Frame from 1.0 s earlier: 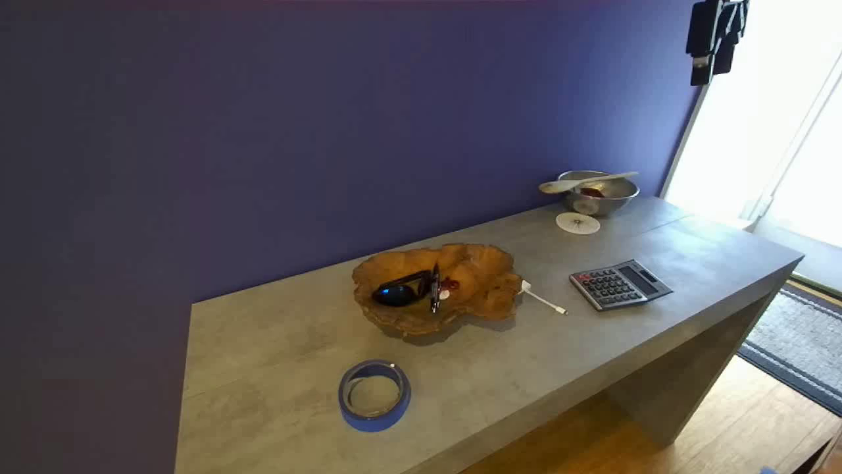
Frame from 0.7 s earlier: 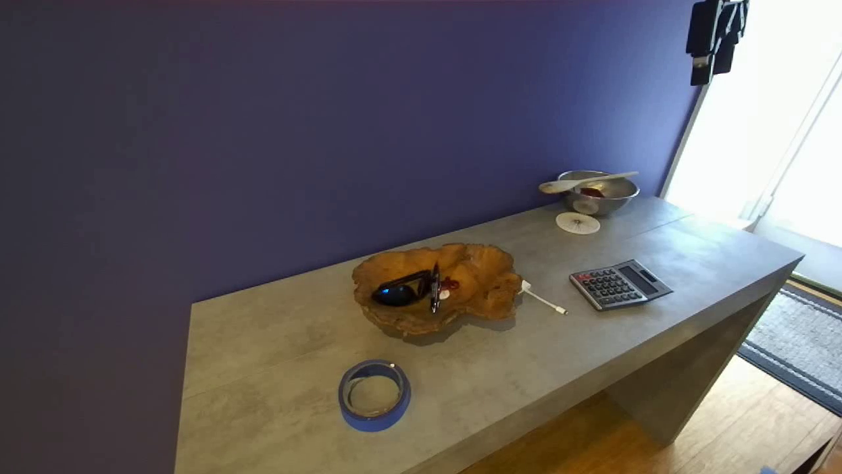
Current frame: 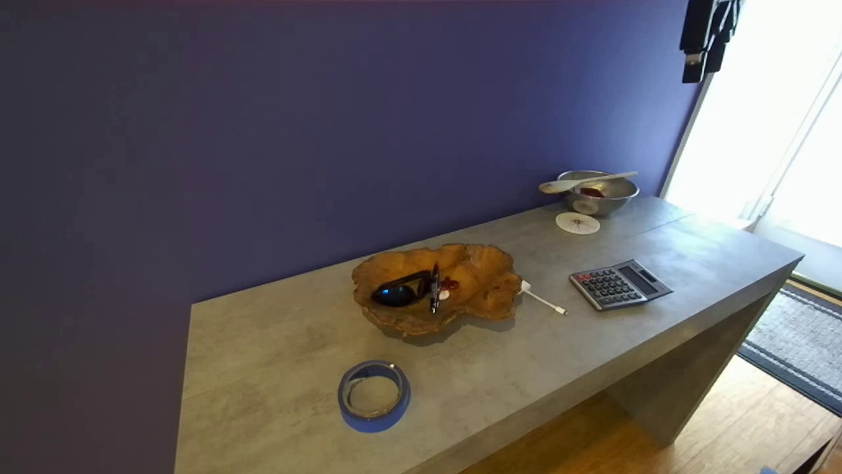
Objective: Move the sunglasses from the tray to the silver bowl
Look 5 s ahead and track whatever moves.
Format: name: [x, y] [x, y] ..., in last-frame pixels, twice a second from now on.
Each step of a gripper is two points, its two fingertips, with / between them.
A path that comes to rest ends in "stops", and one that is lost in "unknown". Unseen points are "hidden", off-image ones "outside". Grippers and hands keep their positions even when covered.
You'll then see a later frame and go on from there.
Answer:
dark sunglasses with blue lenses: [403, 290] [403, 290] [403, 290] [403, 290] [403, 290] [403, 290] [403, 290] [404, 291] [405, 289] [395, 272] [455, 213]
gripper: [710, 72]/[690, 82] [628, 162]/[627, 181] [563, 210]/[559, 231] [525, 212]/[526, 237] [429, 240]/[438, 269] [389, 266]/[402, 293] [387, 275]/[394, 290] [405, 285]/[412, 298] [407, 290]/[408, 292] [400, 274]/[401, 276] [455, 206]/[456, 207]

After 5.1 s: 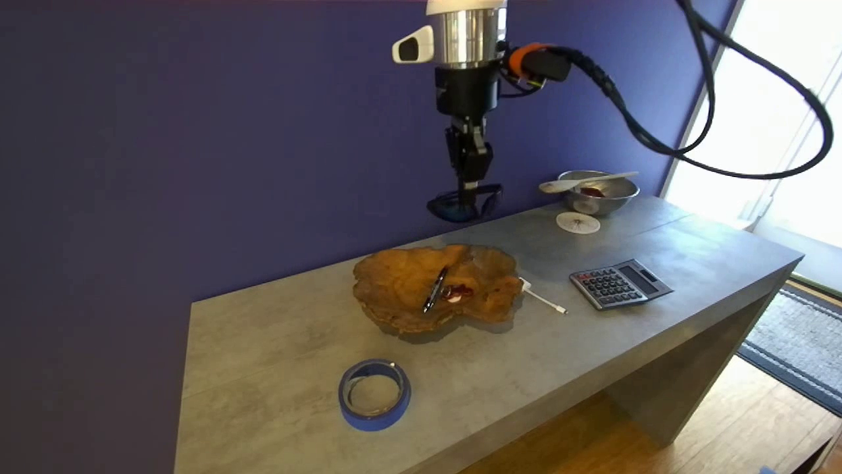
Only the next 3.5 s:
dark sunglasses with blue lenses: [463, 204] [504, 194] [532, 193] [593, 185] [624, 179] [619, 161] [624, 166] [617, 178]
gripper: [466, 200]/[467, 201] [502, 191]/[502, 192] [520, 188]/[520, 189] [606, 178]/[607, 179] [628, 173]/[630, 174] [622, 158]/[624, 158] [632, 164]/[633, 164] [623, 176]/[625, 177]

